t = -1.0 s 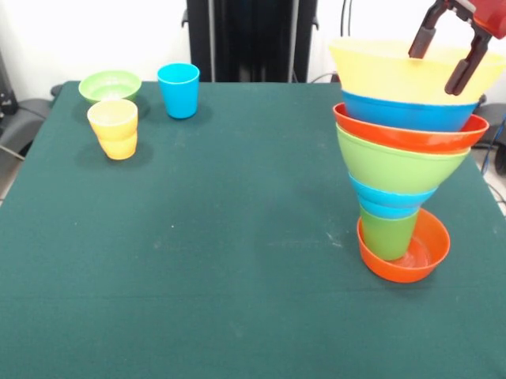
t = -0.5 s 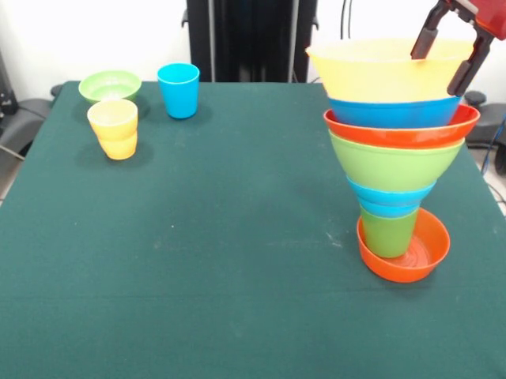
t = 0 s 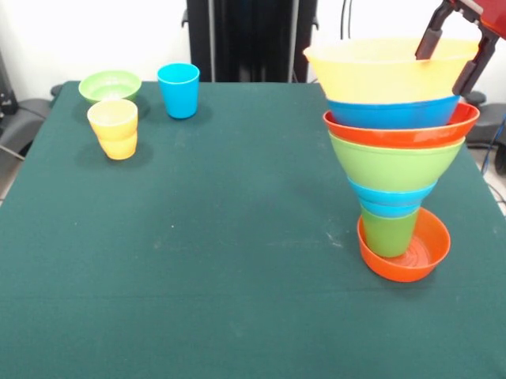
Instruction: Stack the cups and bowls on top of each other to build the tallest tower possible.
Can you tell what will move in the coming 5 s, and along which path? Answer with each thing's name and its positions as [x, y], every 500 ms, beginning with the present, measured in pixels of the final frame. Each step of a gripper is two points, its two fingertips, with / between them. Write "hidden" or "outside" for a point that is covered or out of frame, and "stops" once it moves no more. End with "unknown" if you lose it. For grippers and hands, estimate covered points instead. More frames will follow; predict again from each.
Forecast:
large yellow bowl: [393, 76] [402, 76] [421, 77] [428, 82] [428, 82] [430, 82] [430, 82] [428, 81] [428, 79] [417, 74] [416, 63]
large blue bowl: [393, 105] [399, 106] [416, 108] [421, 119] [421, 123] [423, 123] [423, 123] [422, 122] [421, 118] [415, 98] hidden
wide orange bowl: [401, 126] [406, 127] [419, 131] [422, 139] [422, 141] [424, 141] [424, 141] [422, 139] [422, 136] [418, 110] [417, 98]
large green bowl: [397, 155] [401, 155] [410, 157] [412, 162] [411, 163] [413, 163] [413, 163] [412, 161] [411, 158] [413, 131] [413, 115]
small blue bowl: [392, 193] [395, 193] [398, 195] [397, 198] [396, 198] [398, 198] [398, 198] [397, 198] [397, 195] [405, 161] [409, 168]
green cup: [389, 228] [391, 229] [391, 230] [391, 232] [391, 232] [391, 232] [391, 232] [391, 232] [391, 230] [399, 199] [404, 190]
small orange bowl: [403, 244] [403, 244] [403, 244] [403, 244] [403, 244] [403, 244] [403, 244] [403, 244] [403, 244] [399, 226] [404, 205]
gripper: [452, 90]/[424, 66] [463, 88]/[434, 64] [474, 90]/[443, 67] [475, 105]/[442, 83] [470, 115]/[438, 92] [476, 117]/[442, 95] [475, 117]/[442, 95] [473, 116]/[441, 94] [464, 110]/[433, 87] [455, 90]/[425, 67] [462, 84]/[431, 61]

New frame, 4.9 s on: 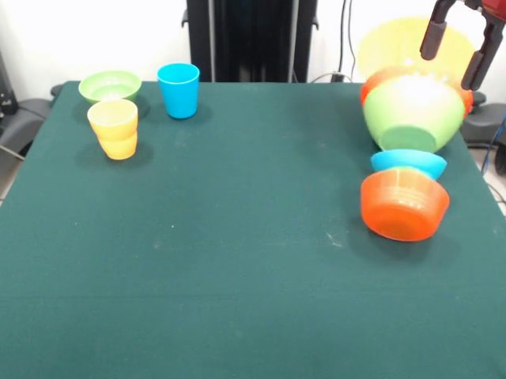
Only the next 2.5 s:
gripper: [462, 84]/[431, 61] [464, 83]/[432, 60] [464, 83]/[433, 60] [453, 83]/[422, 60] [429, 80]/[399, 57] [363, 103]/[335, 81]

